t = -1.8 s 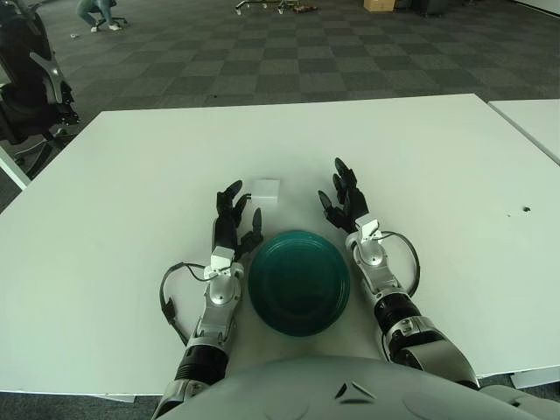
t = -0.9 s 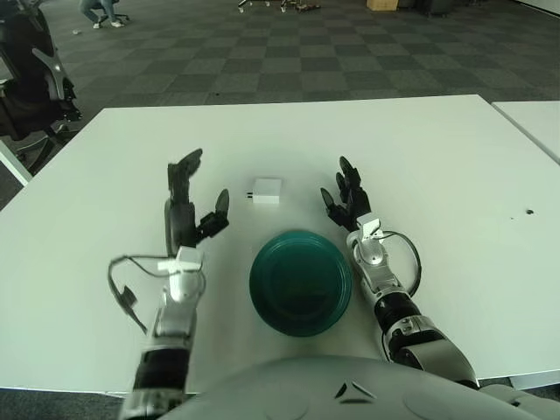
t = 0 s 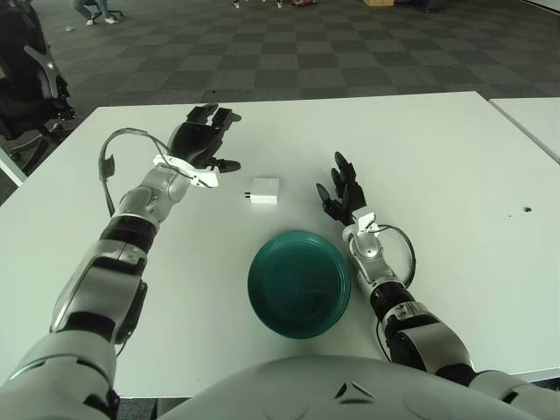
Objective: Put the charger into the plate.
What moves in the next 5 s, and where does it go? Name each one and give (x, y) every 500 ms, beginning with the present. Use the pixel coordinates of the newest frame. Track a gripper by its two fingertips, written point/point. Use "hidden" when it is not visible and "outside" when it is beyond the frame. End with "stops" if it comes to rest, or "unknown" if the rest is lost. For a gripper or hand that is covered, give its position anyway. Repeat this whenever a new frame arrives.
left gripper: (241, 166)/(241, 118) (240, 186)/(254, 144) (255, 188)/(269, 151) (270, 190)/(284, 157) (269, 191)/(280, 159) (267, 193)/(275, 162) (267, 194)/(271, 164) (267, 194)/(267, 166) (271, 195)/(269, 173) (270, 203)/(272, 174) (272, 204)/(273, 174)

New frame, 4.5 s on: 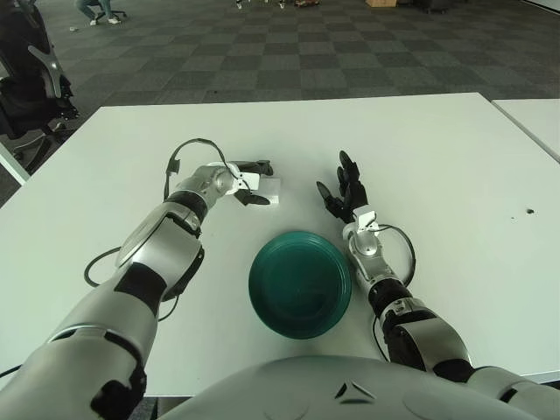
white charger: (265, 192) (266, 192) (267, 192) (269, 192) (270, 190) (269, 188) (266, 185) (265, 184) (262, 180) (267, 180) (278, 185)
left gripper: (270, 203)/(272, 174) (272, 204)/(273, 174) (273, 205)/(273, 174) (274, 207)/(274, 174) (279, 204)/(275, 173) (281, 202)/(274, 174) (278, 199)/(272, 171) (275, 200)/(273, 171) (268, 196)/(272, 167) (270, 197)/(280, 168) (278, 204)/(295, 175)

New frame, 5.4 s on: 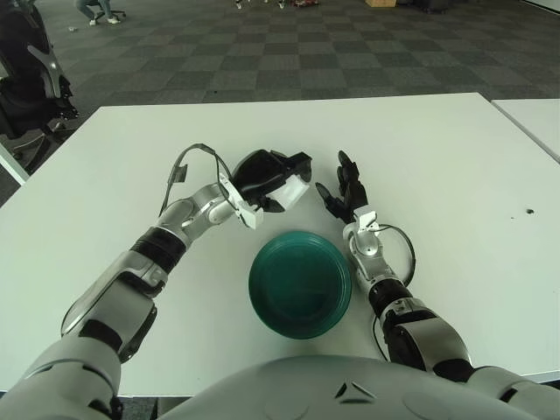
white charger: (287, 189) (292, 220) (297, 252) (296, 265) (295, 275) (302, 279) (320, 280) stops
left gripper: (284, 210)/(308, 180) (284, 240)/(315, 216) (283, 270)/(322, 251) (282, 282)/(322, 266) (279, 291)/(320, 278) (286, 295)/(326, 281) (297, 294)/(349, 257) (294, 274)/(342, 219) (292, 254)/(335, 180) (290, 234)/(328, 142) (266, 210)/(282, 142)
right gripper: (316, 182)/(340, 150) (317, 182)/(339, 151) (318, 182)/(337, 151) (318, 182)/(339, 151) (319, 181)/(339, 150) (319, 181)/(339, 150) (328, 178)/(339, 150) (336, 174)/(345, 150) (344, 170)/(351, 150) (352, 166)/(358, 150) (345, 170)/(353, 150)

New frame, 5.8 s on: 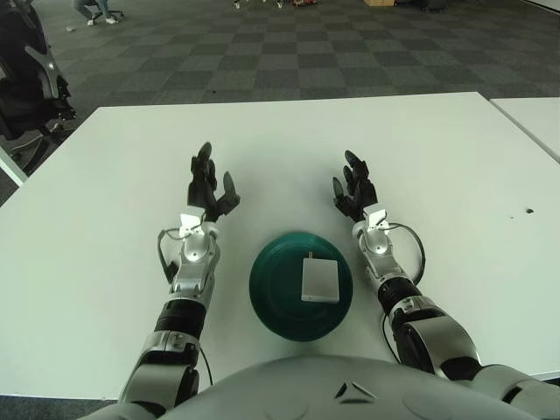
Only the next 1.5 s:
left gripper: (227, 171)/(209, 143) (232, 183)/(214, 150) (236, 195)/(219, 157) (239, 204)/(222, 163)
right gripper: (334, 177)/(346, 150) (341, 175)/(348, 147) (347, 174)/(351, 144) (352, 173)/(353, 141)

